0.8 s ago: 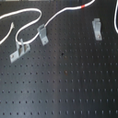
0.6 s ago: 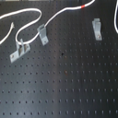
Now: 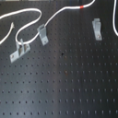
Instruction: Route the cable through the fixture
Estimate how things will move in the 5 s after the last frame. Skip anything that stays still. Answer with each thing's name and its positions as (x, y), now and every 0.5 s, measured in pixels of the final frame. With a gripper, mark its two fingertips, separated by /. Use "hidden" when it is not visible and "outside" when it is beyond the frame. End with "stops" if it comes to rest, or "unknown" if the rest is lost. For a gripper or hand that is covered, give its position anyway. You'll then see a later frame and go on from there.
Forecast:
robot gripper: outside outside (102, 8)/(101, 6) (100, 10)/(99, 8) (97, 17)/(97, 15) (96, 21)/(95, 18) (94, 22)/(93, 19) (93, 23)/(93, 20) (92, 24)/(91, 21) (91, 24)/(90, 22) (91, 24)/(91, 22)

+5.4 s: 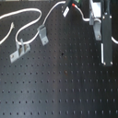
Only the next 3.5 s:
robot gripper: (91, 25)/(91, 22) (91, 25)/(91, 22) (85, 25)/(85, 23) (88, 29)/(88, 26) (91, 32)/(91, 29) (91, 33)/(91, 30) (90, 33)/(89, 30) (83, 32)/(83, 30)

